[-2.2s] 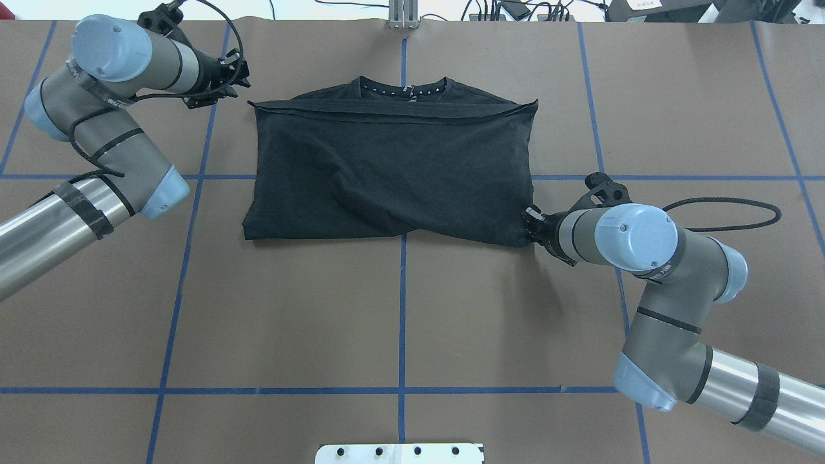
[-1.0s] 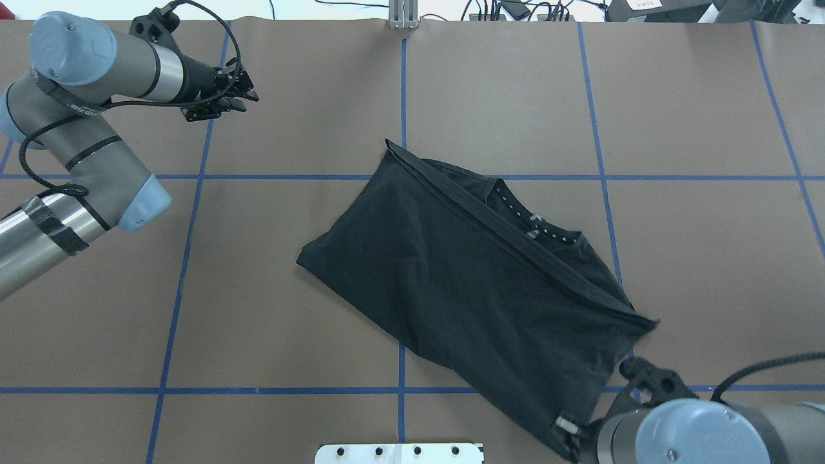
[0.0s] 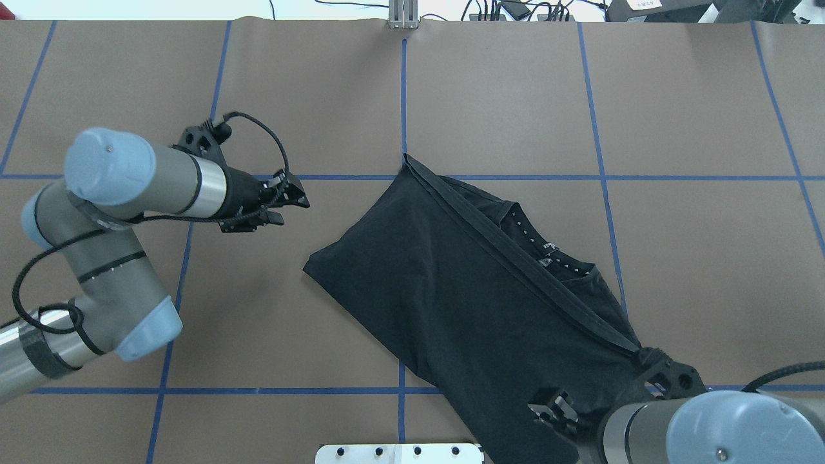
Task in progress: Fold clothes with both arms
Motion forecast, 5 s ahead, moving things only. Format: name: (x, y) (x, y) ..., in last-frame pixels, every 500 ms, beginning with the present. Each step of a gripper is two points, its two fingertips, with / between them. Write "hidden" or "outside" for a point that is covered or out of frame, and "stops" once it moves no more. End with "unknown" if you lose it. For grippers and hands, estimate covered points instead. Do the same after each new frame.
black t-shirt: (482, 313) (482, 313) (482, 313) (482, 313) (482, 313) (483, 311) (439, 276) (415, 255) (407, 234) (402, 223) (402, 223)
robot's left gripper: (284, 219)/(307, 204) (301, 281)/(326, 268) (303, 286)/(328, 273) (304, 287)/(327, 276) (317, 280)/(319, 279) (318, 262)/(318, 262) (286, 188)/(286, 188) (313, 111)/(313, 111) (328, 78)/(336, 75) (302, 89)/(340, 74) (281, 105)/(319, 89)
robot's right gripper: (540, 418)/outside (522, 338)/(569, 392) (523, 332)/(570, 384) (527, 341)/(576, 393) (534, 344)/(584, 395) (538, 343)/(588, 395) (537, 341)/(587, 392) (535, 331)/(586, 382) (530, 317)/(580, 368) (501, 292)/(546, 341) (459, 294)/(506, 327)

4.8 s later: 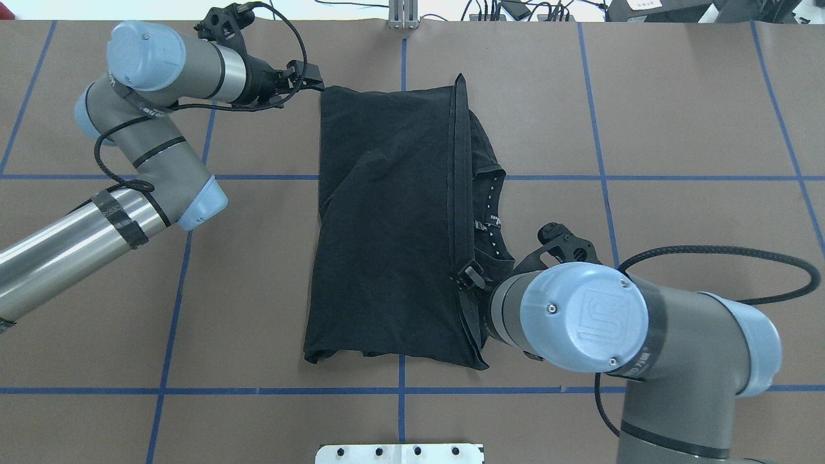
robot's left gripper: (285, 102)/(322, 87) (279, 106)/(316, 89) (275, 105)/(312, 88) (269, 109)/(305, 92) stops
robot's right gripper: (466, 287)/(510, 330) (459, 320)/(504, 322) (470, 329)/(499, 318) (445, 331)/(473, 333) (458, 331)/(485, 331) (472, 350)/(493, 347) (472, 352)/(490, 349) (477, 348)/(483, 347) (480, 344)/(480, 344) (488, 358)/(488, 358) (493, 367)/(497, 368)

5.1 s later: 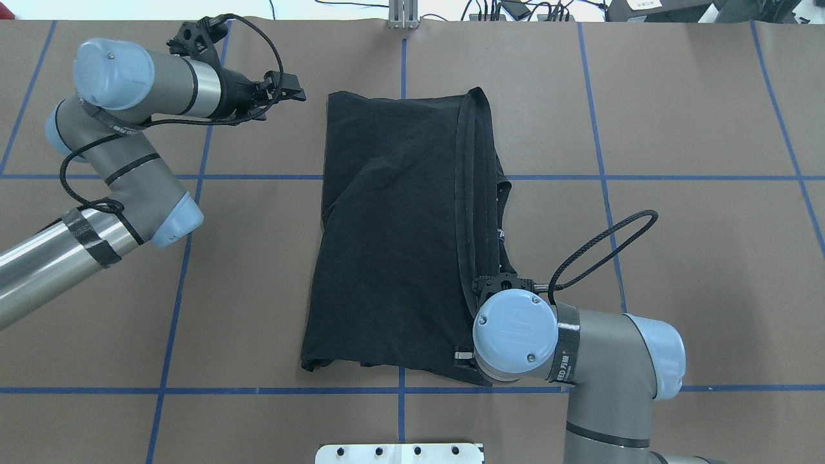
robot's left gripper: (266, 115)/(303, 97) (266, 115)/(303, 97) (266, 115)/(302, 97) (266, 115)/(302, 98) (266, 115)/(302, 97) (266, 115)/(302, 97) (266, 115)/(302, 97) (266, 115)/(302, 97) (264, 116)/(300, 98) (262, 117)/(298, 99) (252, 129)/(286, 104)
robot's right gripper: (492, 367)/(500, 368) (478, 354)/(505, 363) (464, 321)/(486, 341) (461, 322)/(484, 345) (462, 327)/(487, 352) (464, 332)/(490, 357) (464, 335)/(490, 359) (466, 337)/(489, 358) (472, 342)/(479, 348) (473, 338)/(475, 341) (472, 335)/(475, 337)

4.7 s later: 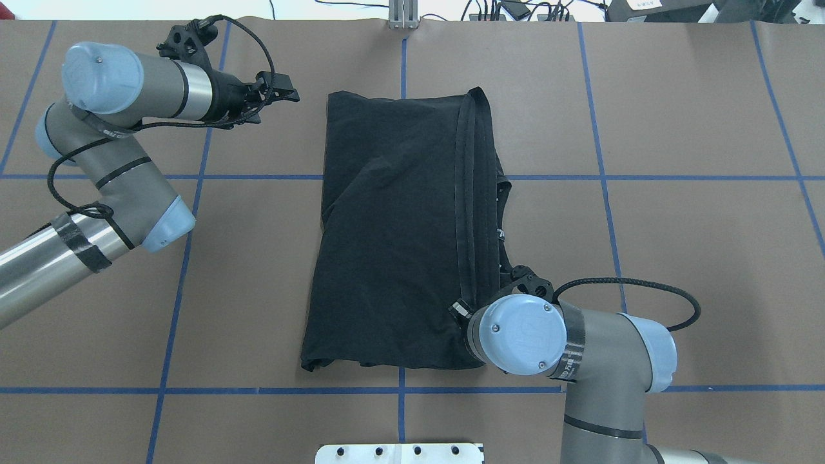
black t-shirt: (407, 235) (407, 235) (407, 235) (407, 235) (407, 235) (407, 235) (407, 235) (407, 235) (407, 235) (410, 253) (412, 270)
robot's left gripper: (261, 118)/(296, 98) (260, 142)/(291, 112) (271, 230)/(297, 197) (289, 321)/(315, 286) (292, 360)/(319, 329) (295, 369)/(320, 341) (299, 374)/(322, 350) (304, 372)/(320, 355) (312, 358)/(313, 357) (308, 366)/(309, 365) (311, 378)/(312, 377)
robot's right gripper: (473, 335)/(475, 338) (473, 335)/(475, 337) (477, 337)/(479, 340) (476, 337)/(478, 339) (479, 337)/(481, 340) (479, 338)/(481, 340) (479, 337)/(481, 339) (479, 337)/(481, 339) (479, 336)/(482, 339) (480, 336)/(482, 339) (498, 350)/(501, 353)

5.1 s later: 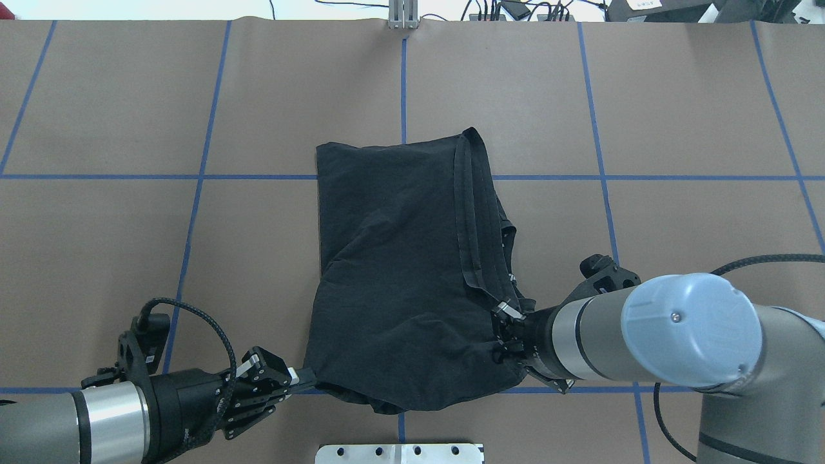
black t-shirt: (412, 273) (414, 244) (416, 224) (415, 216) (412, 208) stops
robot's left gripper: (314, 374)/(314, 373) (321, 281)/(322, 280) (326, 218)/(327, 217) (324, 171)/(324, 170) (297, 122)/(312, 105) (281, 116)/(309, 86) (271, 102)/(302, 76) (233, 88)/(266, 64) (229, 90)/(261, 66) (229, 90)/(261, 66) (219, 83)/(251, 59)
robot's right gripper: (501, 346)/(503, 349) (500, 276)/(502, 279) (487, 221)/(489, 224) (474, 184)/(476, 186) (450, 117)/(465, 131) (449, 66)/(483, 95) (439, 96)/(476, 127) (425, 170)/(434, 176) (436, 164)/(436, 164) (459, 131)/(459, 131) (480, 77)/(480, 77)

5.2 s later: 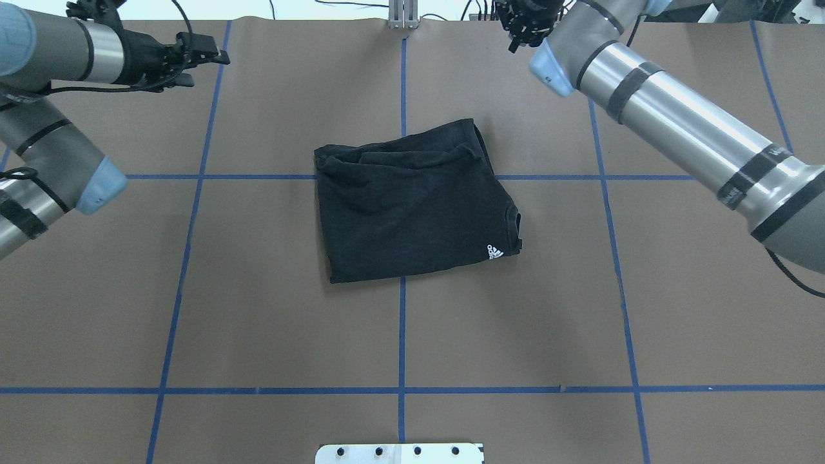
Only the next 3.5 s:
robot's left gripper: (196, 81)/(229, 60) (92, 85)/(130, 83) outside/(14, 87) outside outside outside outside outside
robot's right gripper: (512, 53)/(512, 53) (639, 46)/(639, 46) (781, 85)/(781, 85) outside outside outside outside outside

